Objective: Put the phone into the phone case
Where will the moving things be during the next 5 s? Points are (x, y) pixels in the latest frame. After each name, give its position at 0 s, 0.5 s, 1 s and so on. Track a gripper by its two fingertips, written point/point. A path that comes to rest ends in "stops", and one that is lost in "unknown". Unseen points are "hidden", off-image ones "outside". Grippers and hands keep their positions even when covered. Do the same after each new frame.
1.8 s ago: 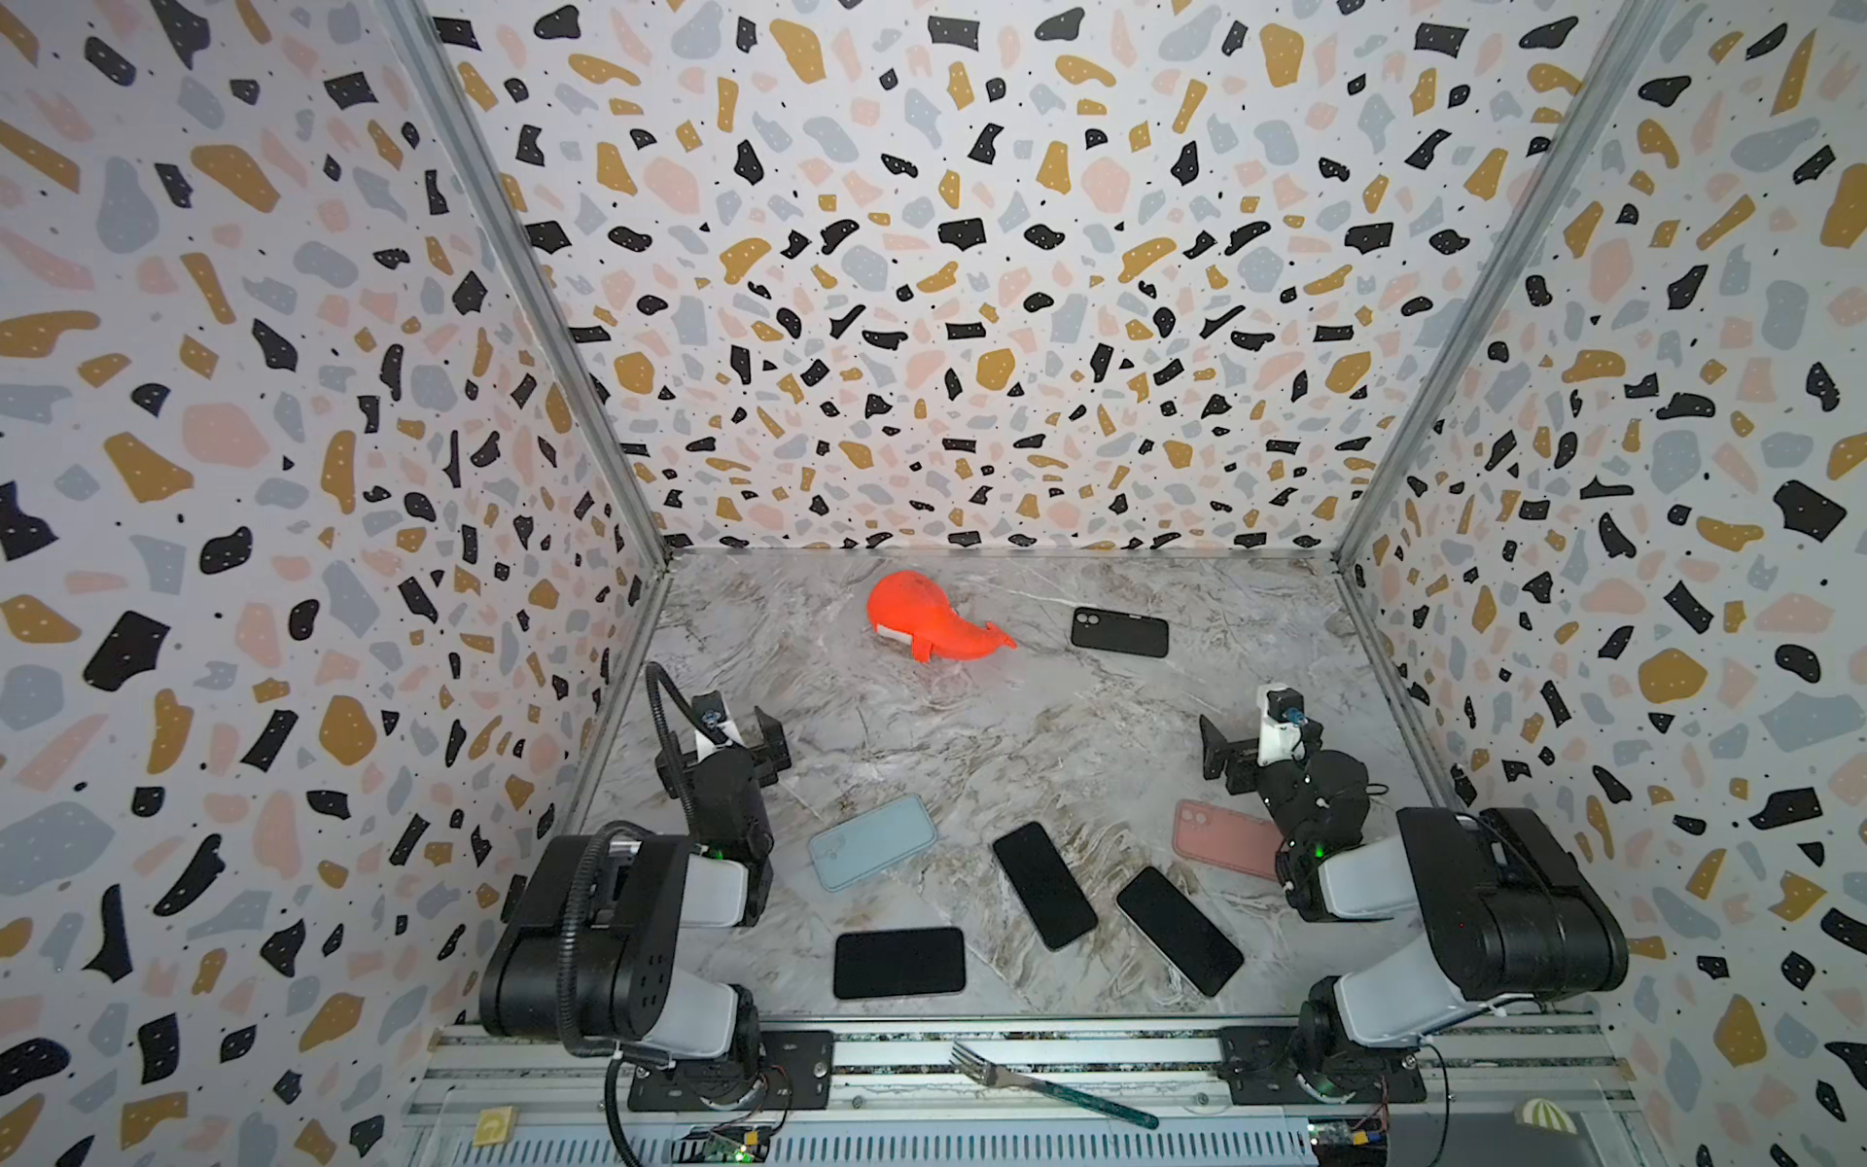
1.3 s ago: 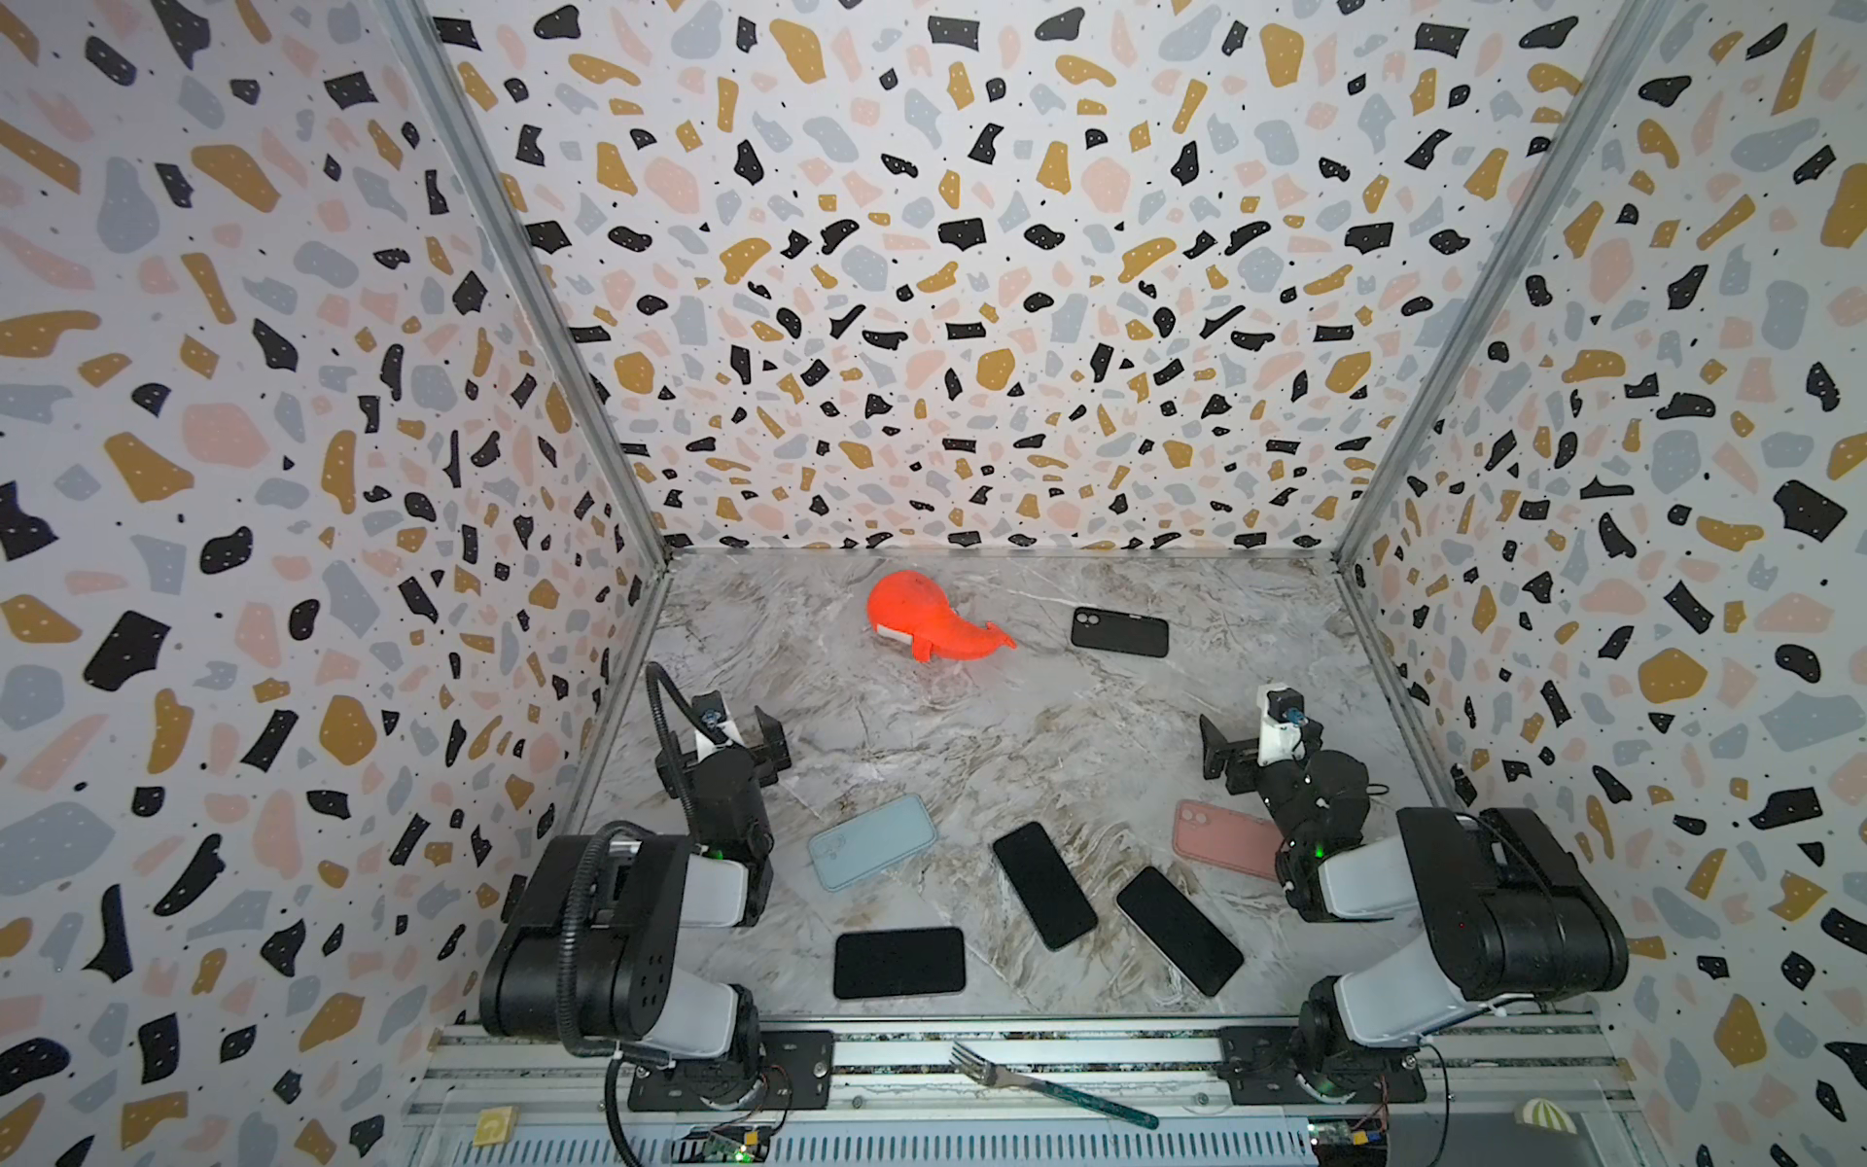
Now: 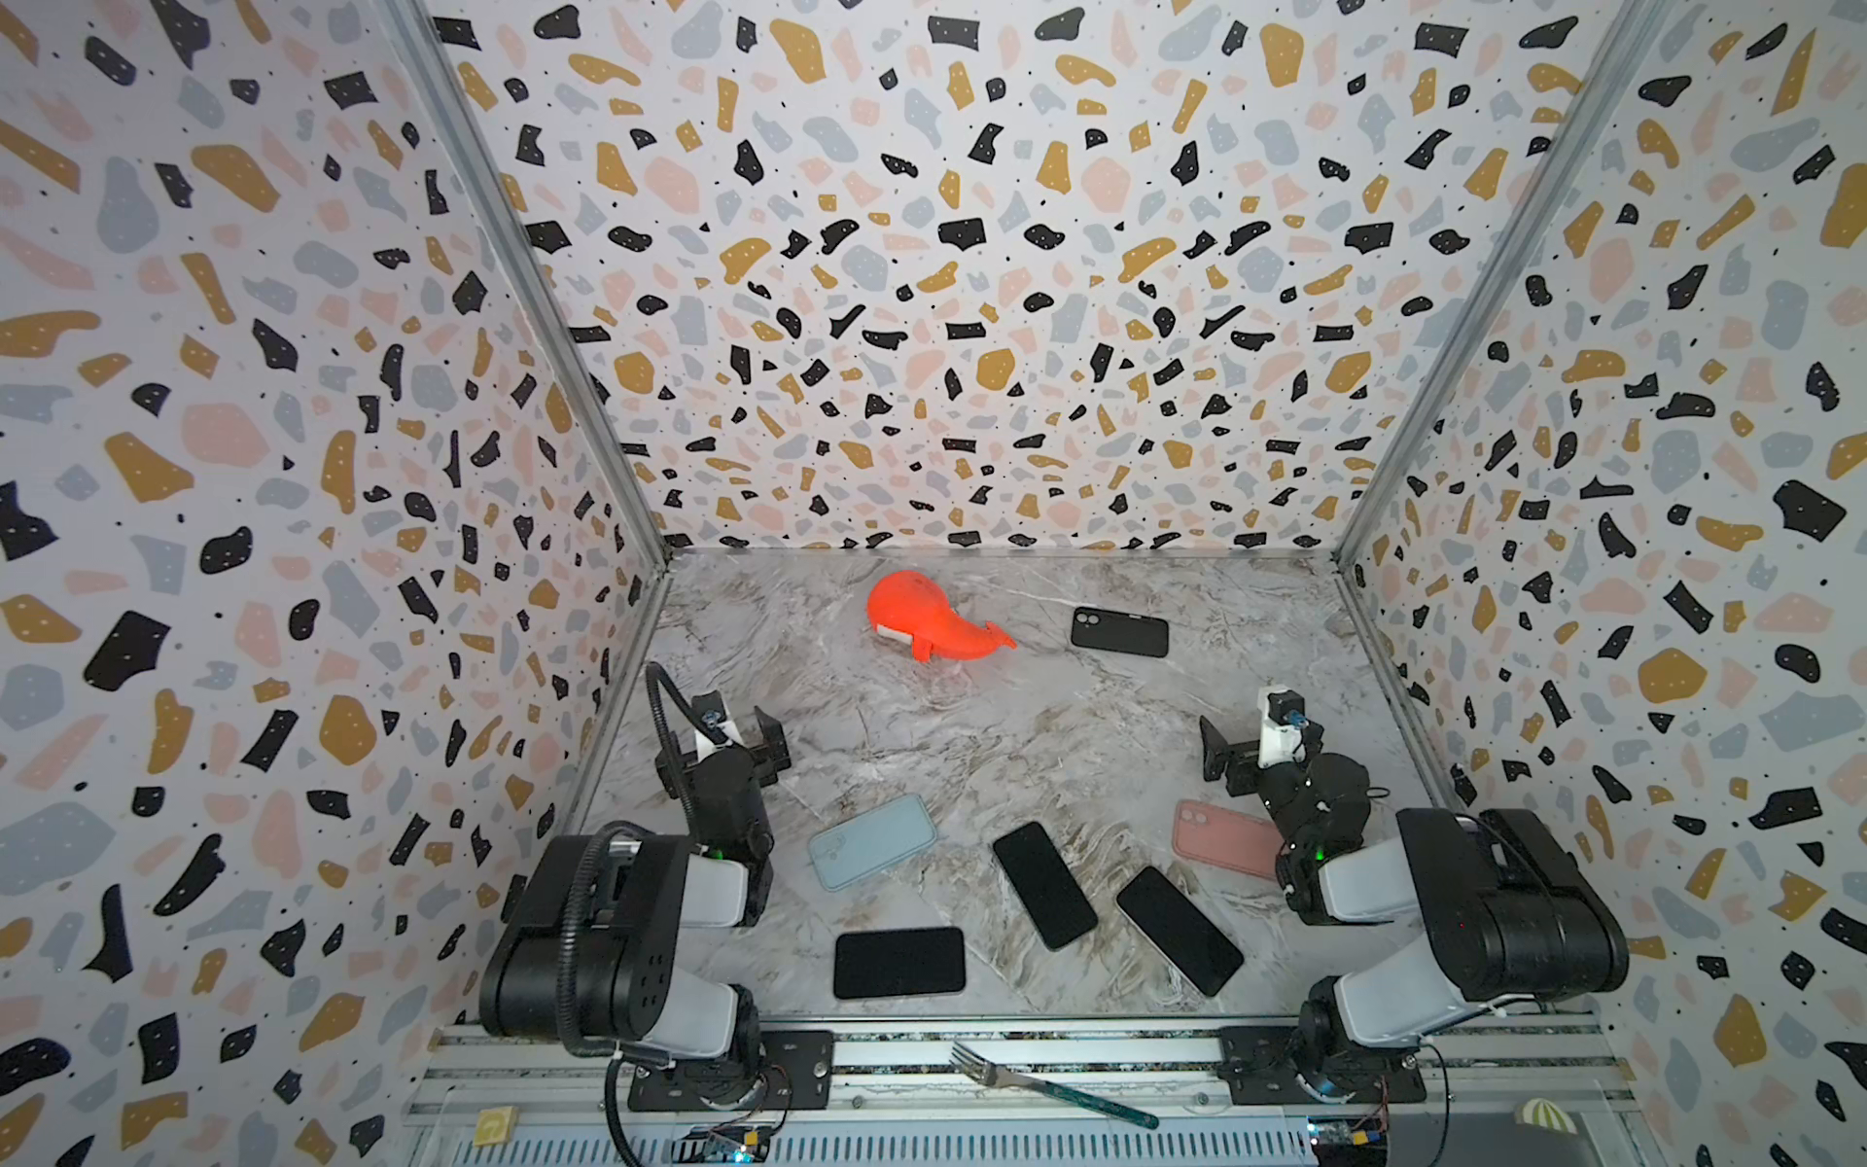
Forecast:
left gripper: (694, 715)/(758, 706) (694, 715)/(758, 706) (698, 702)/(762, 693) (733, 659)/(796, 655) (857, 628)/(908, 647) (963, 634)/(998, 672) (1001, 648)/(1025, 691) (1019, 658)/(1036, 702) (1024, 665)/(1039, 709) (1027, 677)/(1039, 724) (1016, 690)/(1026, 737)
right gripper: (1202, 718)/(1266, 709) (1202, 718)/(1266, 709) (1203, 715)/(1267, 706) (1182, 699)/(1245, 687) (1126, 673)/(1181, 653) (1101, 651)/(1146, 628) (1116, 624)/(1142, 626) (1143, 600)/(1148, 636) (1141, 610)/(1141, 633) (1138, 627)/(1135, 648) (1133, 647)/(1132, 667)

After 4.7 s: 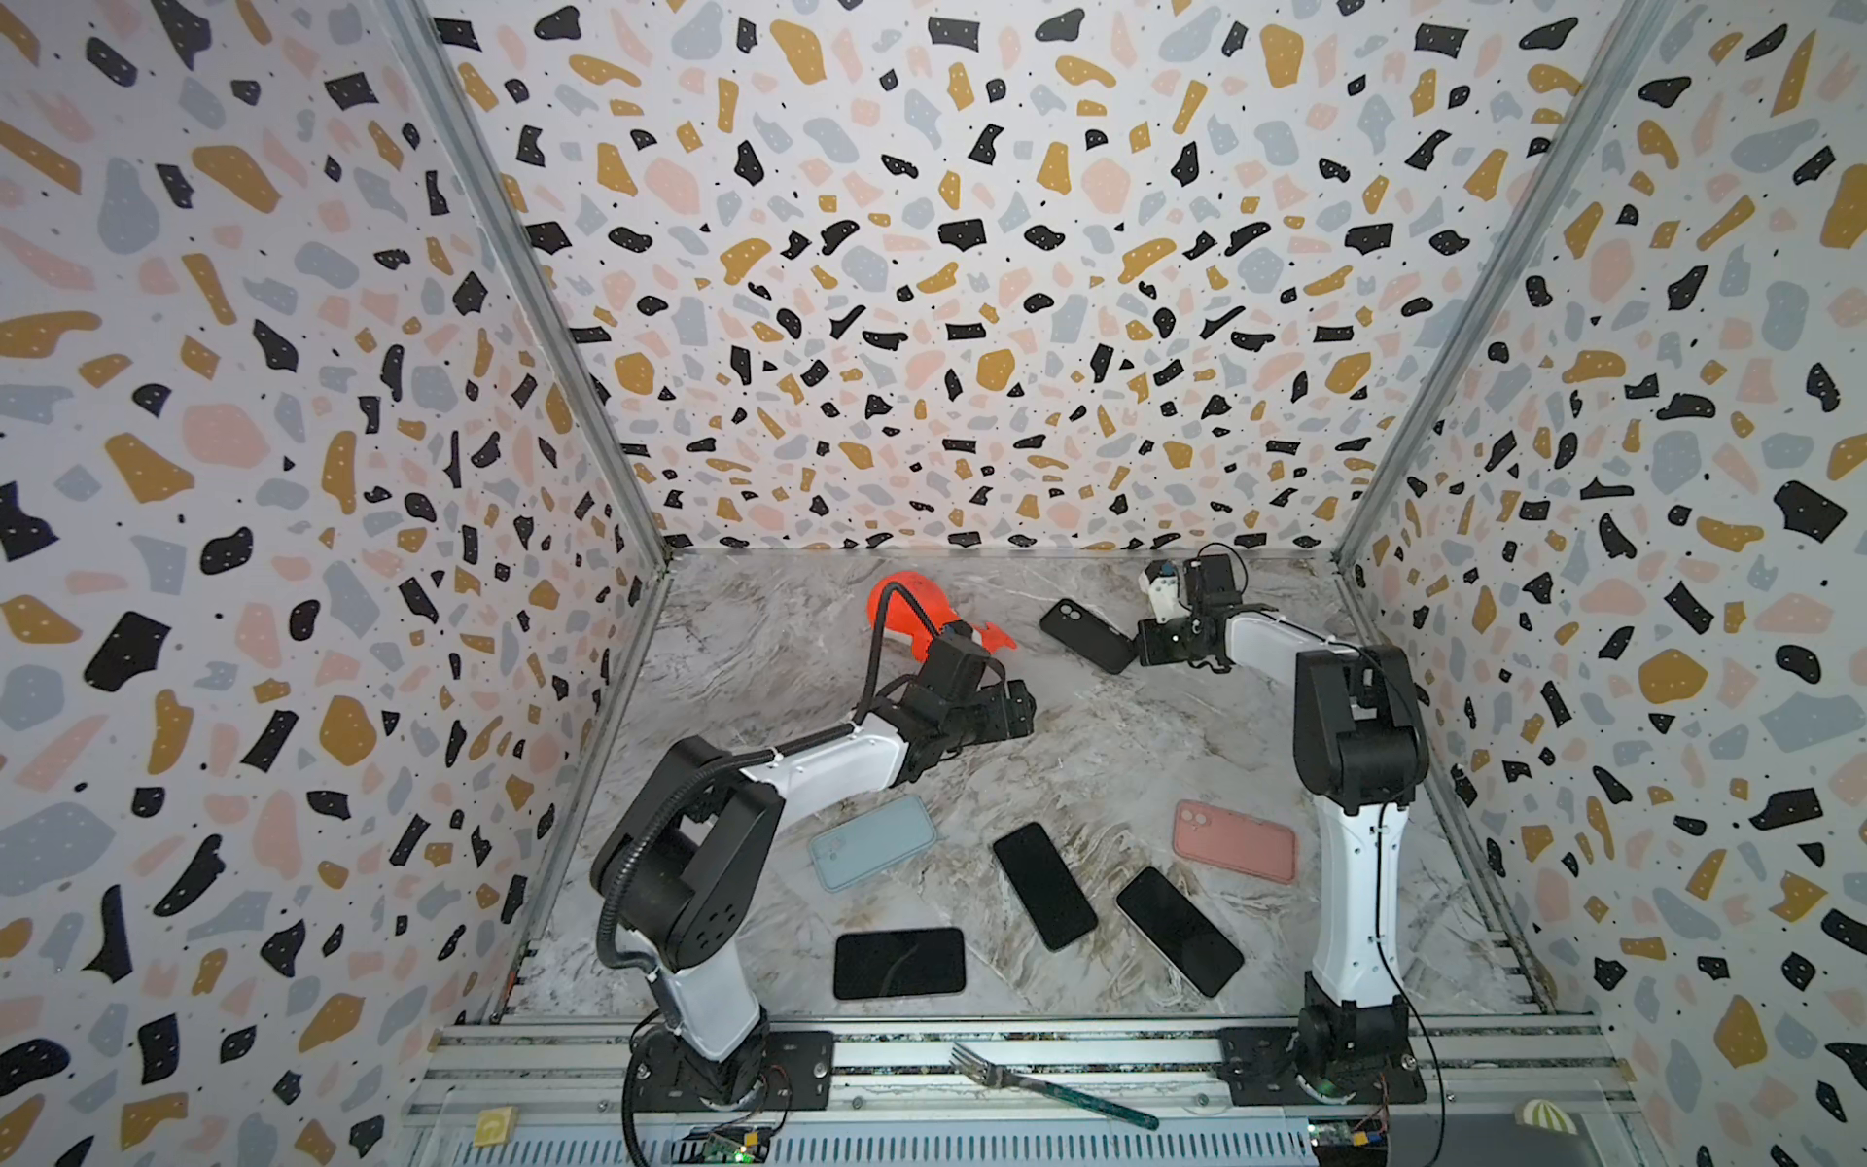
black phone case: (1088, 636) (1103, 643) (1096, 675) (1074, 722) (1063, 744) (1053, 756) stops
left gripper: (1021, 683)/(1033, 729) (1012, 695)/(1022, 742) (1003, 709)/(1010, 756) (995, 722)/(1002, 769) (992, 729)/(1001, 776) (989, 731)/(999, 778) (985, 749)/(994, 798) (978, 780)/(987, 833) (983, 786)/(989, 841) stops
right gripper: (1132, 636)/(1132, 656) (1134, 654)/(1132, 675) (1120, 692)/(1114, 712) (1092, 740)/(1083, 761) (1079, 760)/(1071, 780) (1072, 763)/(1063, 794) (1069, 780)/(1062, 826) (1059, 837)/(1062, 897) (1051, 874)/(1050, 940) (1053, 896)/(1050, 960) (1053, 899)/(1053, 960)

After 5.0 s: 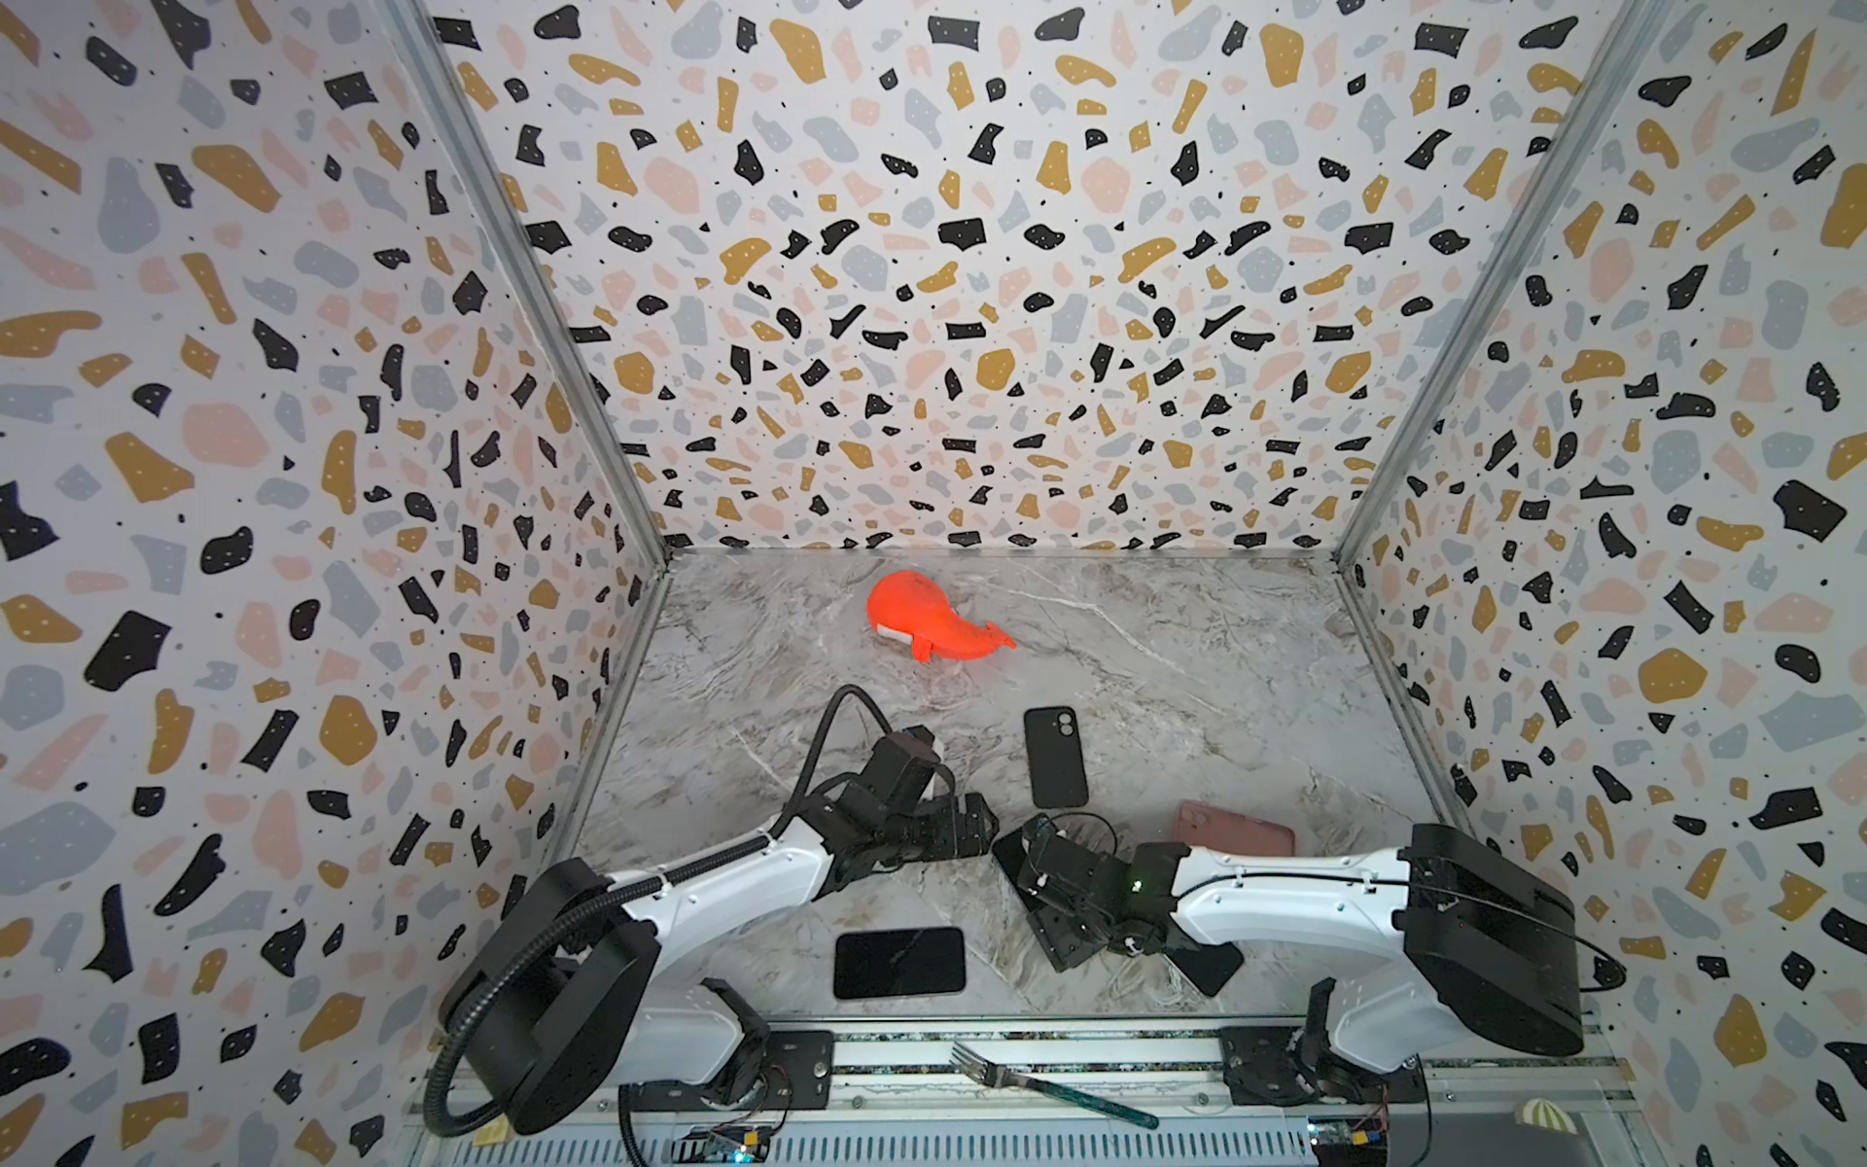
black phone: (1041, 881) (1041, 878) (1039, 876) (1037, 874) (1036, 871) (1037, 862) (1042, 841) (1048, 820) (1059, 791) (1071, 769) (1078, 766)
left gripper: (983, 796)/(992, 849) (998, 796)/(1006, 846) (997, 807)/(1004, 844) (996, 817)/(1002, 842) (995, 824)/(1000, 840) (996, 816)/(998, 834) (1000, 797)/(999, 814) (1005, 778)/(1000, 795) (1012, 757)/(1006, 775) (1020, 743)/(1015, 761) (1025, 740)/(1021, 759)
right gripper: (1053, 899)/(1053, 960) (1056, 899)/(1056, 960) (1057, 899)/(1053, 955) (1058, 899)/(1050, 949) (1060, 898)/(1047, 945) (1065, 889)/(1050, 936) (1083, 855)/(1081, 905) (1101, 822)/(1111, 873) (1125, 798)/(1141, 852) (1141, 788)/(1155, 839) (1141, 788)/(1148, 829)

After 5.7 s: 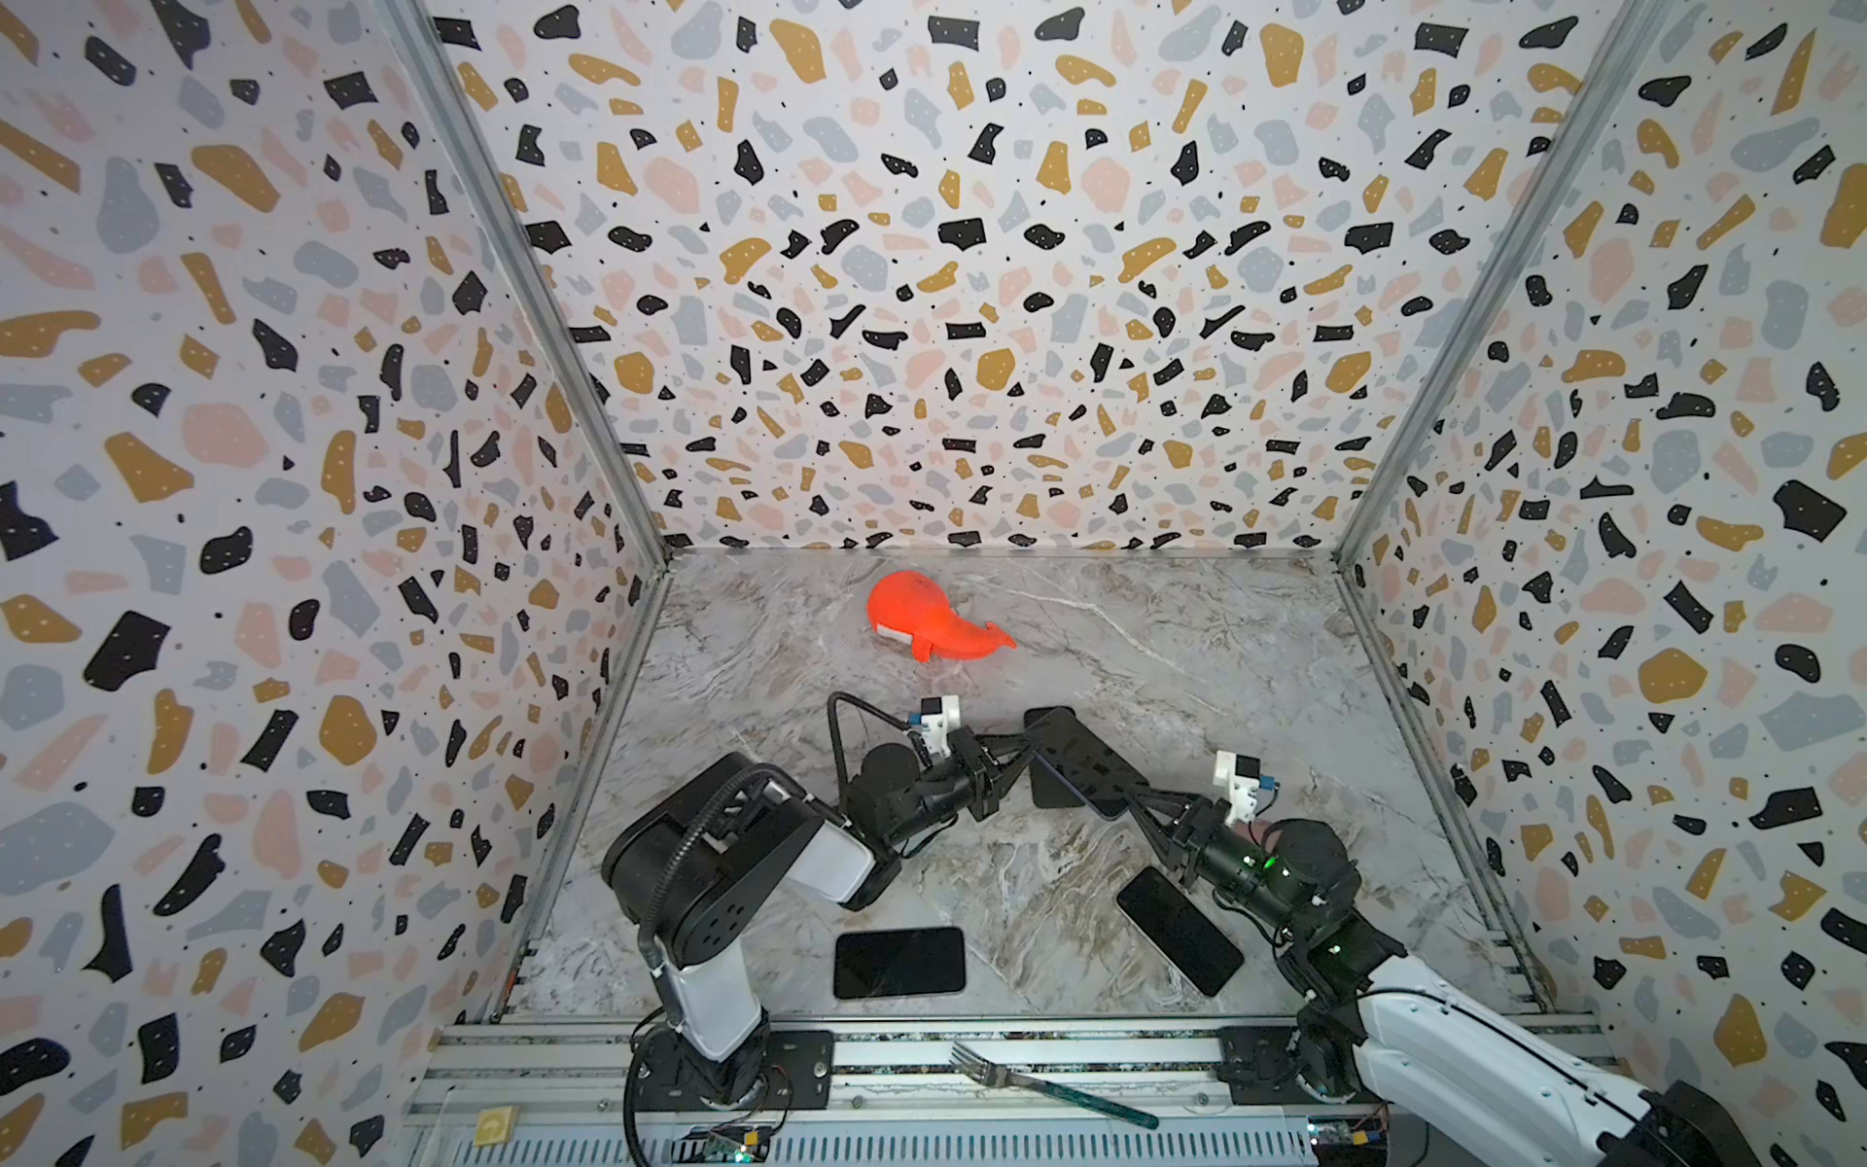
black phone case: (1053, 756) (1053, 756) (1053, 756) (1053, 756) (1053, 756) (1053, 756) (1047, 760) (1028, 773) (1003, 787) stops
black phone: (1088, 761) (1090, 761) (1103, 764) (1122, 769) (1137, 773) (1136, 775) (1134, 778) (1126, 787) (1114, 799) stops
left gripper: (1033, 735)/(1030, 756) (1035, 727)/(1028, 766) (1043, 720)/(1029, 756) (1055, 714)/(1033, 731) (1064, 710)/(1036, 713) (1061, 717)/(1036, 722) (1051, 725)/(1027, 730) (1025, 739)/(1001, 743) (994, 756)/(970, 762) (994, 778)/(972, 791) (1007, 796)/(988, 830)
right gripper: (1141, 788)/(1138, 814) (1141, 788)/(1136, 810) (1152, 790)/(1146, 810) (1172, 794)/(1166, 812) (1187, 796)/(1181, 814) (1187, 796)/(1179, 814) (1186, 799)/(1177, 816) (1180, 806)/(1171, 824) (1170, 814)/(1161, 831) stops

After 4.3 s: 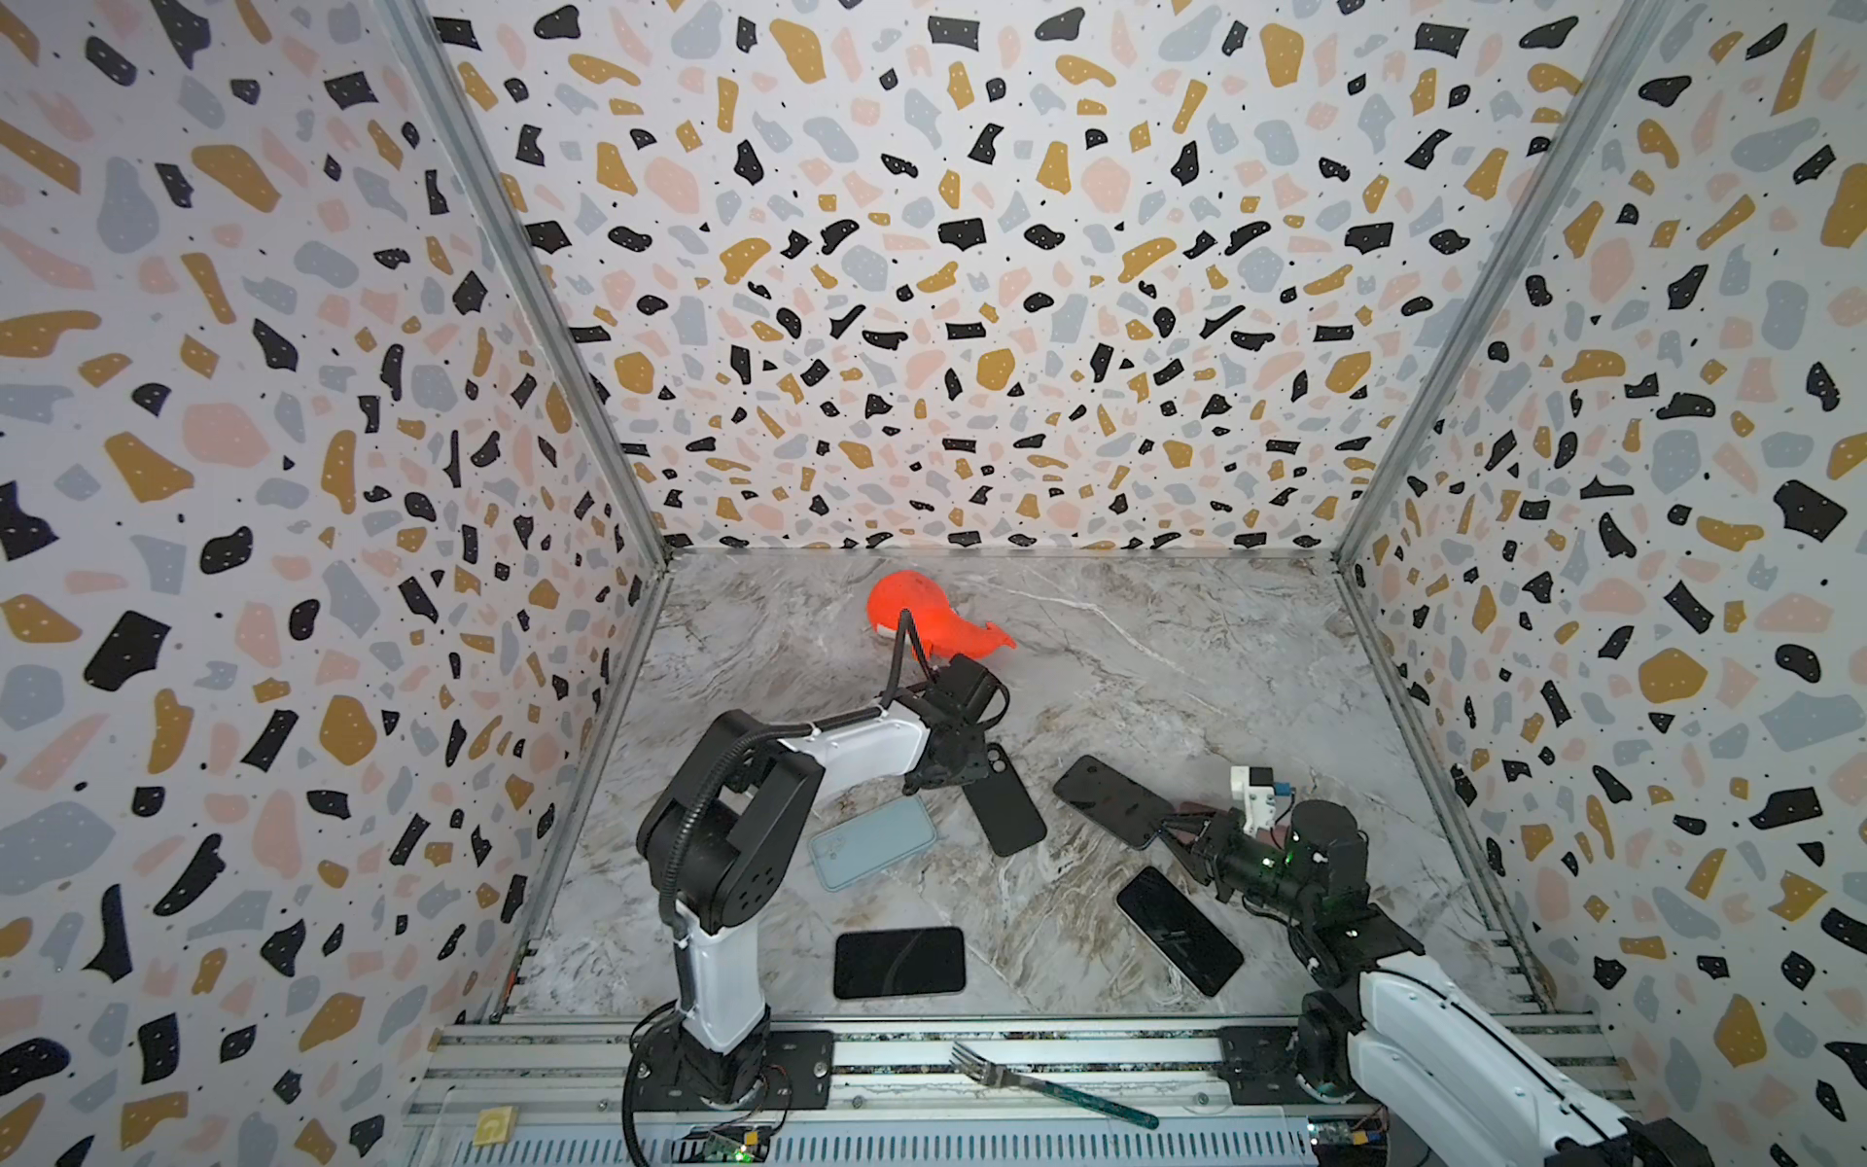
black phone: (1114, 799) (1111, 790) (1109, 785) (1110, 784) (1104, 781) (1084, 778) (1065, 776) (1050, 780) (1038, 785) stops
left gripper: (989, 770)/(966, 776) (1002, 788)/(982, 814) (1014, 806)/(997, 842) (1031, 813)/(1011, 846) (1037, 798)/(1014, 828) (1019, 765)/(995, 792) (1001, 732)/(977, 756) stops
right gripper: (1170, 814)/(1161, 831) (1166, 805)/(1157, 822) (1164, 798)/(1155, 816) (1167, 794)/(1158, 813) (1162, 789)/(1153, 809) (1141, 784)/(1134, 804) (1120, 779)/(1114, 799) (1103, 780)/(1097, 800) (1090, 783)/(1085, 803) stops

